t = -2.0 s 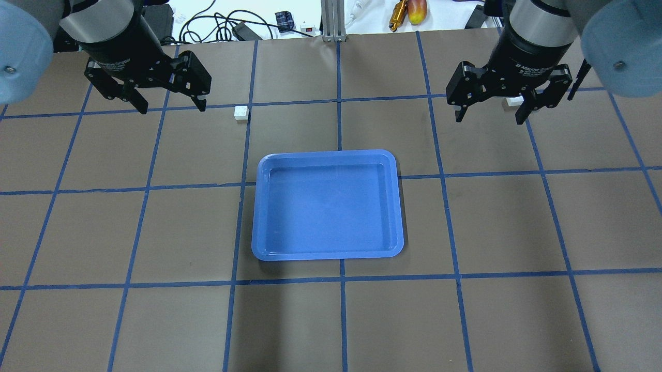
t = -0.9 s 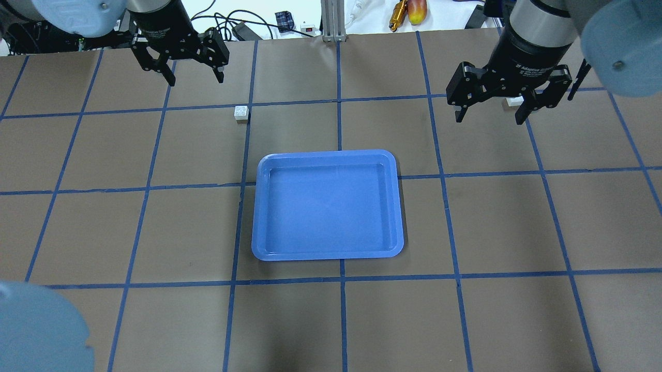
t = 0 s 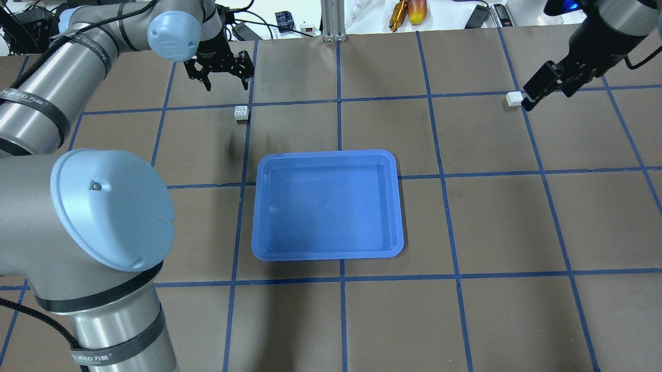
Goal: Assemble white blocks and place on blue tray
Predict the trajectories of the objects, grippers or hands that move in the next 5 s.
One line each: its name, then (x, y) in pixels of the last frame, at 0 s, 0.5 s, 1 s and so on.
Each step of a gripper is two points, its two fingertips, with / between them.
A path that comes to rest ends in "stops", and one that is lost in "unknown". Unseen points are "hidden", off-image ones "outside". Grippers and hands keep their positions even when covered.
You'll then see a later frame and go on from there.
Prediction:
white block: (241, 114) (241, 114) (241, 113) (239, 112) (243, 114) (268, 145) (300, 186) (320, 202) stops
robot's left gripper: (211, 89)/(245, 88) (219, 104)/(250, 105) (223, 111)/(252, 112) (233, 113)/(246, 113) (236, 112)/(248, 111) (261, 143)/(275, 143) (295, 191)/(309, 190) (314, 203)/(328, 202) (318, 206)/(332, 205) (314, 207)/(328, 206) (312, 207)/(330, 205)
robot's right gripper: (525, 106)/(563, 94) (538, 98)/(560, 76) (543, 100)/(551, 72) (549, 98)/(547, 69) (547, 102)/(541, 73) (541, 102)/(535, 76) (535, 111)/(527, 86) (528, 113)/(520, 89) stops

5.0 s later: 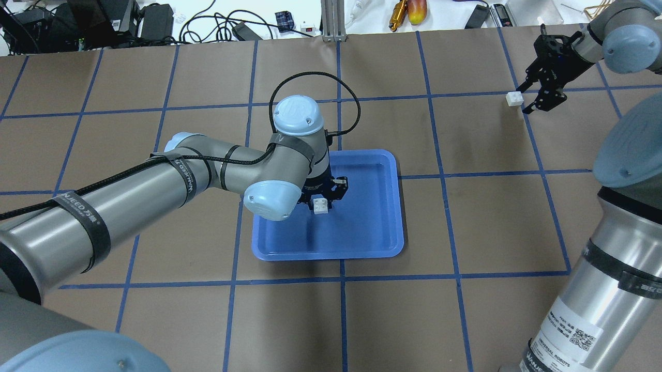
white block: (514, 99) (514, 99) (514, 101) (513, 100) (501, 96) (461, 106) (429, 129) (397, 152) (367, 187) (353, 193) (344, 196)
robot's left gripper: (311, 207)/(330, 205) (300, 198)/(330, 194) (281, 188)/(316, 181) (254, 180)/(293, 174) (244, 189)/(282, 183) (262, 201)/(280, 198) (291, 203)/(292, 203) (298, 207)/(298, 207) (307, 208)/(307, 208) stops
robot's right gripper: (525, 111)/(519, 92) (524, 111)/(519, 92) (523, 110)/(519, 94) (525, 105)/(521, 96) (514, 100)/(510, 91) (462, 108)/(458, 99) (417, 132)/(414, 122) (400, 179)/(399, 167) (374, 196)/(374, 183) (360, 199)/(360, 187) (351, 204)/(351, 191)

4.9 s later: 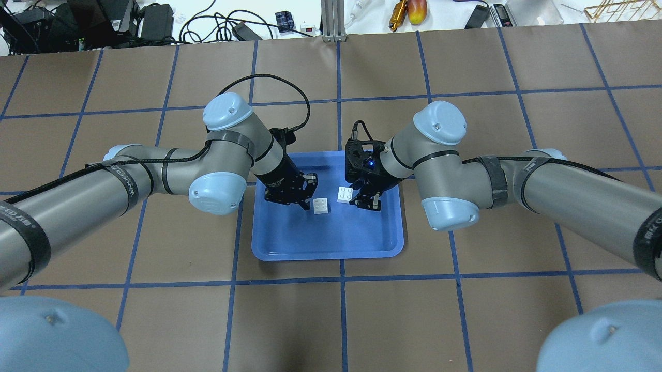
white block: (344, 195) (341, 200) (338, 205) stops
robot's right gripper: (353, 202)/(353, 190) (349, 208)/(349, 196) (346, 212)/(346, 200) (344, 211)/(344, 198) (340, 211)/(341, 198) (342, 216)/(344, 190) (347, 206)/(359, 175) (385, 164)/(415, 147) (428, 131)/(472, 130) (448, 124)/(499, 127) (459, 123)/(512, 125)

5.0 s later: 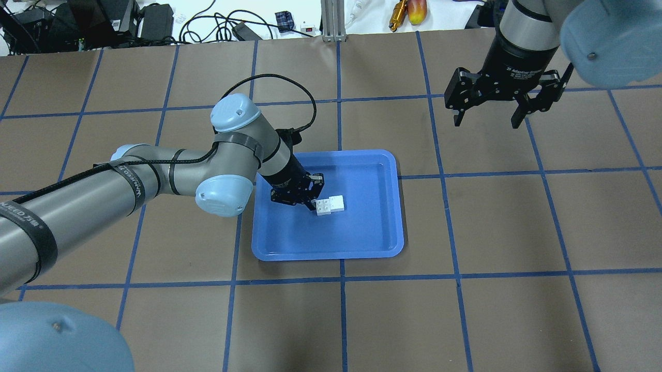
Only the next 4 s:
robot's left gripper: (314, 207)/(314, 207) (314, 207)/(314, 207) (314, 205)/(314, 205) (306, 185)/(306, 185) (270, 172)/(270, 172) (217, 162)/(217, 162) (170, 153)/(176, 153) (146, 134)/(192, 134) (139, 111)/(193, 110)

